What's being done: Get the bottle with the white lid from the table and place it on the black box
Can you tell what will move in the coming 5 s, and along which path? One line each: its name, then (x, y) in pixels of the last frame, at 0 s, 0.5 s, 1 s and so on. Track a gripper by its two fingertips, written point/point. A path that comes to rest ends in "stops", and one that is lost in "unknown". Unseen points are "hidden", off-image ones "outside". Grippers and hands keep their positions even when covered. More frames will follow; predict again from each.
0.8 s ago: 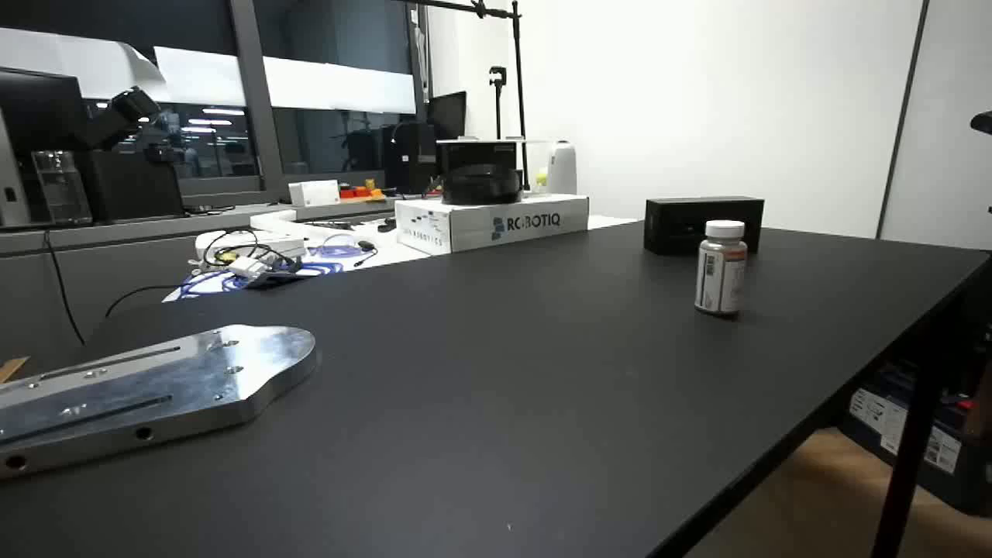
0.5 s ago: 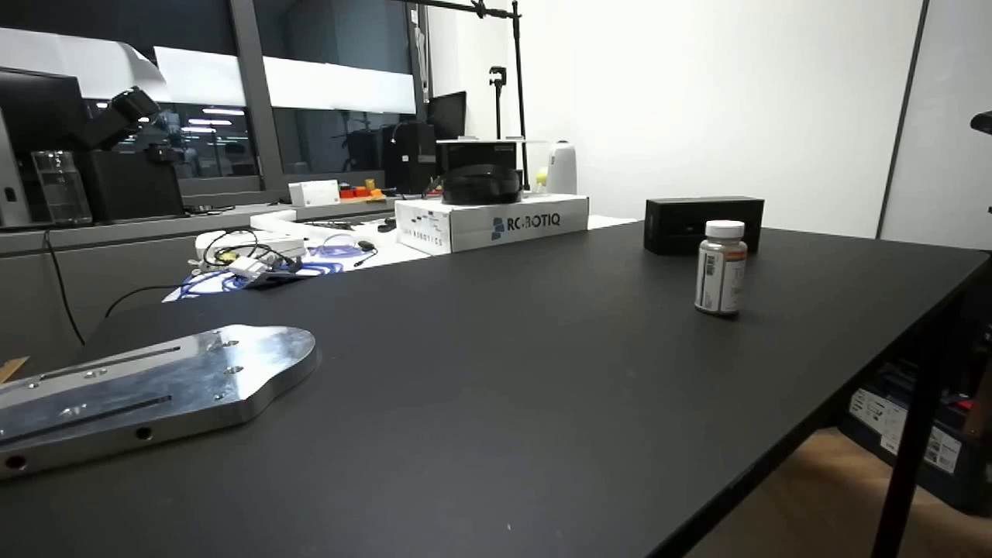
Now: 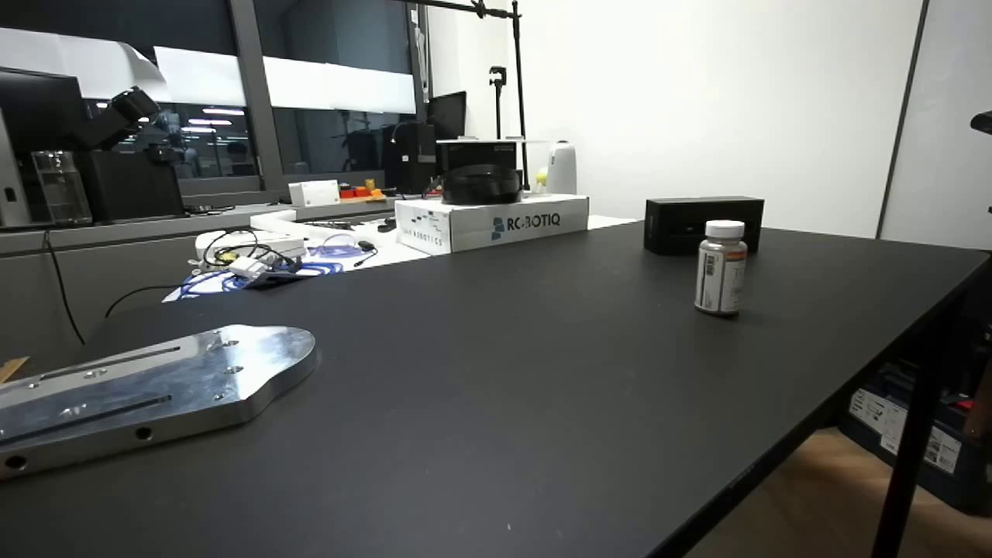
bottle with white lid: (721, 268) (721, 268) (721, 268) (721, 268) (721, 268) (722, 268) (725, 268) (728, 268) (710, 222) (709, 173) (710, 167)
gripper: outside (805, 32)/(765, 14) (776, 113)/(717, 111) (755, 167)/(694, 168) (736, 194)/(676, 195) (743, 217)/(682, 219) (760, 227)/(697, 230) (748, 239)/(711, 241) (727, 200)/(698, 199) (729, 137)/(701, 133) (730, 145)/(701, 141)

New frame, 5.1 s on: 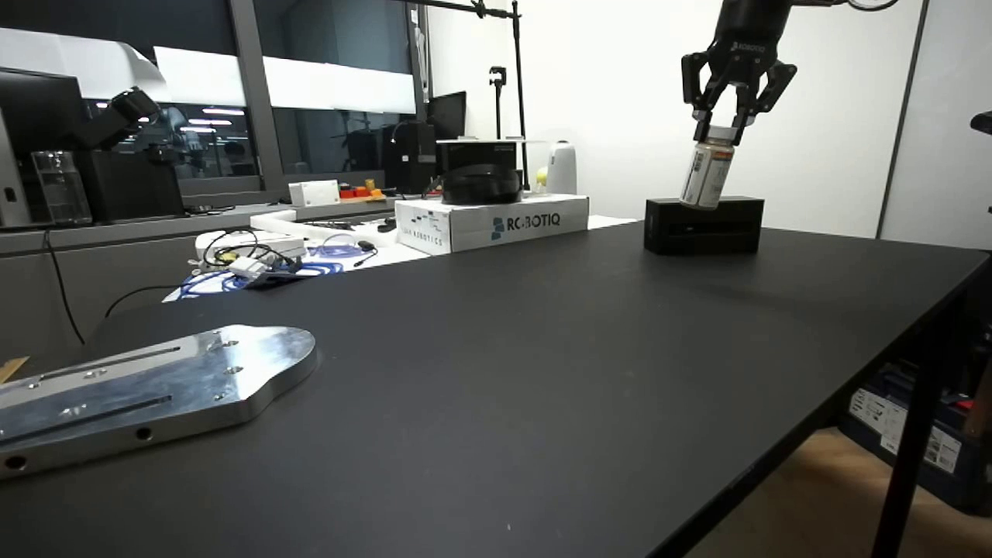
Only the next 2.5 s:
bottle with white lid: (710, 169) (706, 158) (701, 147) (708, 150) (704, 158) (704, 171)
gripper: (730, 144)/(701, 141) (717, 134)/(690, 129) (717, 126)/(694, 122) (723, 131)/(700, 130) (718, 140)/(695, 140) (718, 153)/(695, 153)

